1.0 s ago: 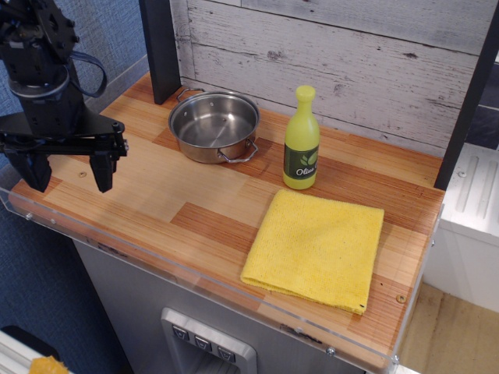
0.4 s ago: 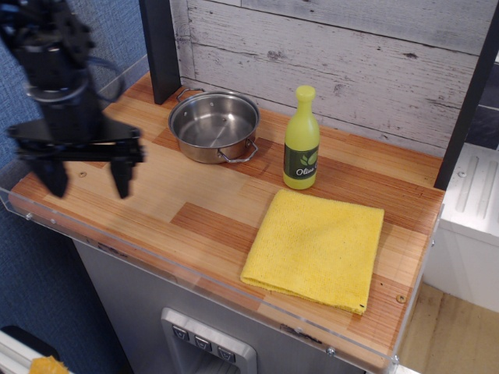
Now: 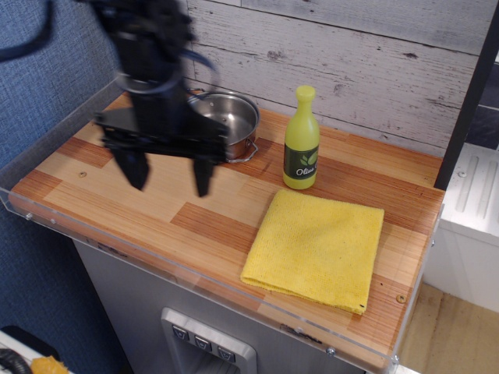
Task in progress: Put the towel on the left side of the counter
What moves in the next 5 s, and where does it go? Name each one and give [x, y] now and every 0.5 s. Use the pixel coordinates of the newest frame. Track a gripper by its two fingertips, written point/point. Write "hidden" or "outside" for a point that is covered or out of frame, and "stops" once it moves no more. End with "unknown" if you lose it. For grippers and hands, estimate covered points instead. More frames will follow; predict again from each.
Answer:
yellow folded towel: [317, 249] [317, 249] [317, 249] [311, 248] [302, 245] [235, 224] [175, 205] [138, 191] [115, 194] [111, 193] [111, 192]
black robot gripper: [140, 189]/[203, 196] [214, 215]/[256, 221] [289, 241]/[309, 247] [294, 253]/[304, 256] [287, 256]/[296, 259] [223, 234]/[231, 237] [163, 214]/[171, 217] [126, 199]/[134, 202] [101, 202]/[109, 205] [82, 175]/[113, 184] [57, 146]/[110, 161]

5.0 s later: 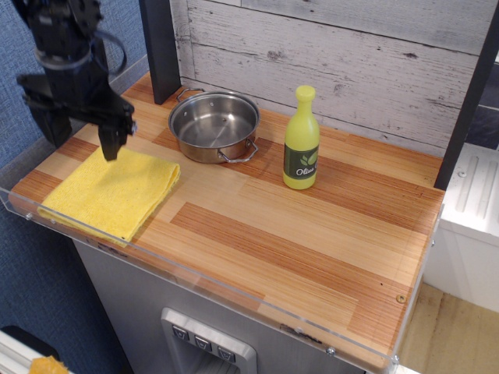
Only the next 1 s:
black robot gripper: [57, 146]/[110, 161] [101, 127]/[159, 142] [148, 119]/[208, 135]

